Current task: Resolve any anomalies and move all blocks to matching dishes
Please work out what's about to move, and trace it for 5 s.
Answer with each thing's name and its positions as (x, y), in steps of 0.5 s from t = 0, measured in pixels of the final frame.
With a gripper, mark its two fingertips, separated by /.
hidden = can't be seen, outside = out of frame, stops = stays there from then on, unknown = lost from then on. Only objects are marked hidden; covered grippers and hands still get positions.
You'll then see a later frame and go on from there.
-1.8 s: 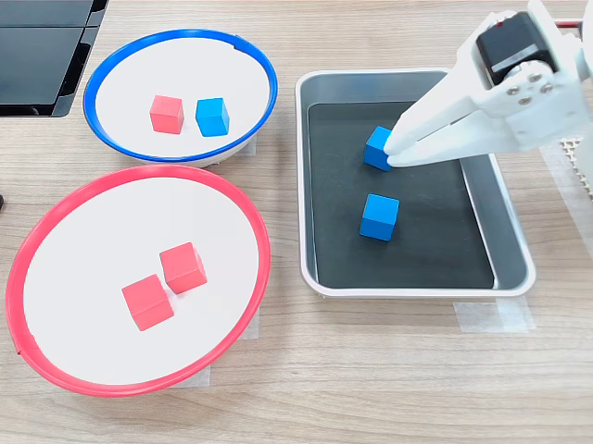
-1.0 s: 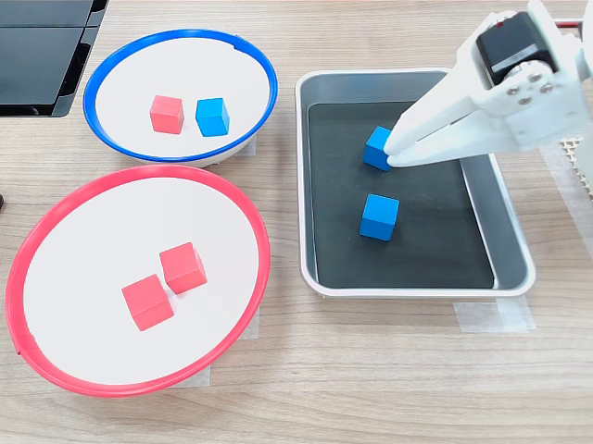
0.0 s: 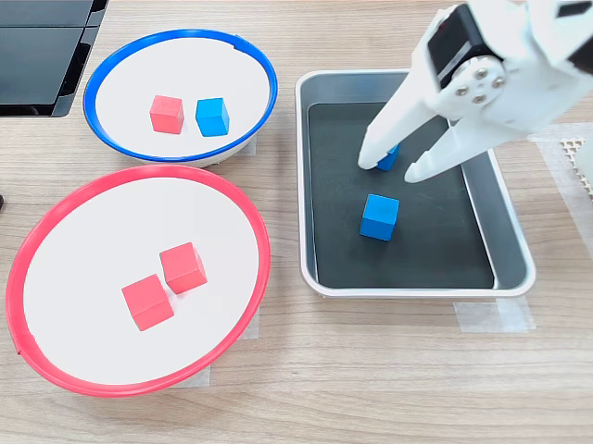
blue cube: (379, 217) (386, 219) (346, 165) (261, 90) (206, 88) (180, 93) (181, 95) (182, 97) (181, 98) (181, 99) hidden
blue cube: (212, 117) (212, 117) (212, 117) (212, 117) (211, 119) (209, 120) (230, 112) (233, 110) (210, 118) (210, 118) hidden
red cube: (167, 115) (167, 115) (167, 115) (167, 115) (168, 117) (169, 118) (169, 119) (171, 118) (174, 113) (163, 121) (139, 203)
gripper: (384, 177)/(380, 153) (382, 220)/(378, 194) (368, 211)/(368, 210) (246, 90)/(246, 89) (208, 78)/(210, 62) (169, 93)/(169, 73) (187, 126)/(177, 104) (196, 126)/(180, 105) (184, 116)/(171, 100) (146, 104)/(146, 102) (144, 203)/(141, 198)

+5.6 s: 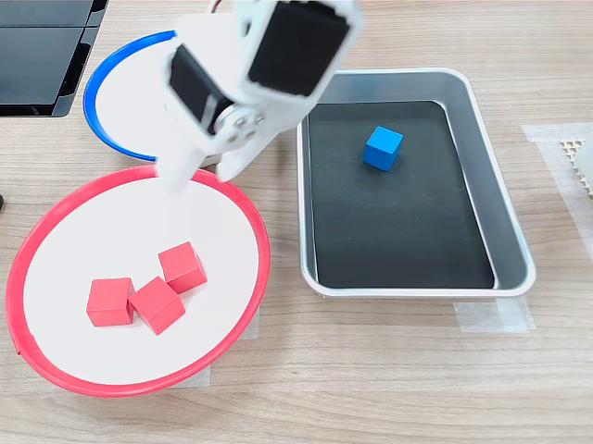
blue cube: (383, 149) (383, 149) (383, 149) (376, 145) (303, 137) (230, 129) (186, 124) stops
gripper: (209, 189)/(194, 163) (381, 107)/(360, 94) (391, 135)/(363, 120) (374, 148)/(372, 147) (199, 104)/(198, 103) (148, 107)/(147, 94) (160, 70)/(160, 69) (317, 117)/(317, 117) (379, 137)/(379, 137) stops

